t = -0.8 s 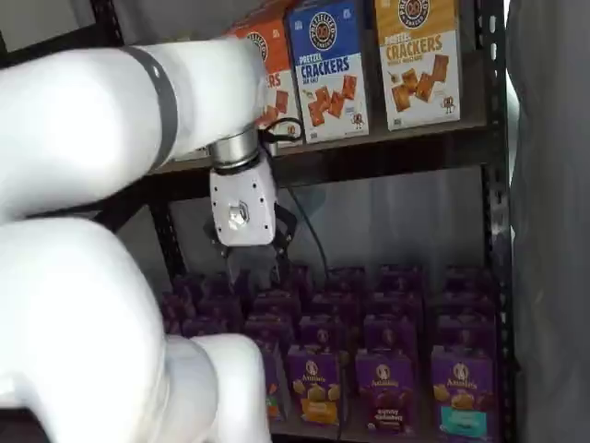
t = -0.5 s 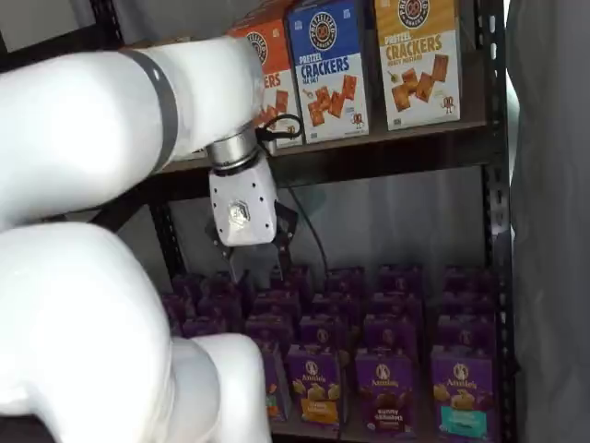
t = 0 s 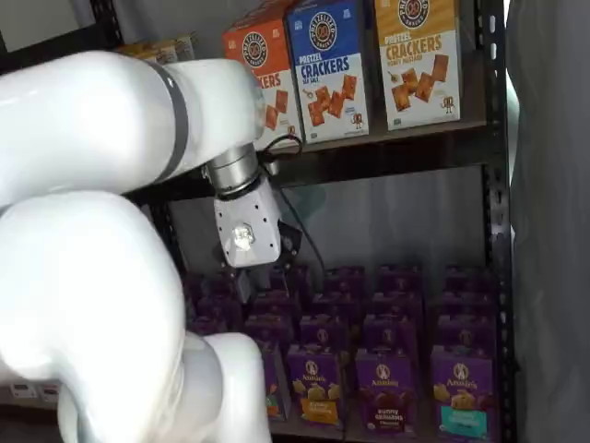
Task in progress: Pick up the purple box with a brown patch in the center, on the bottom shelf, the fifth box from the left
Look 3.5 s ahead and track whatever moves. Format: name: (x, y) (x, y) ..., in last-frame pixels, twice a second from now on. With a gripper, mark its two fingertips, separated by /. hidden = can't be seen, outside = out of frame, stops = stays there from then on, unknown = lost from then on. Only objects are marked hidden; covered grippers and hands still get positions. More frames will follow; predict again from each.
gripper: (249, 294)/(292, 288) (255, 322)/(298, 318) (270, 347)/(311, 345) (288, 370)/(327, 369) (304, 384)/(342, 384) (315, 386)/(352, 385) (327, 380)/(363, 379) (340, 372)/(376, 372)

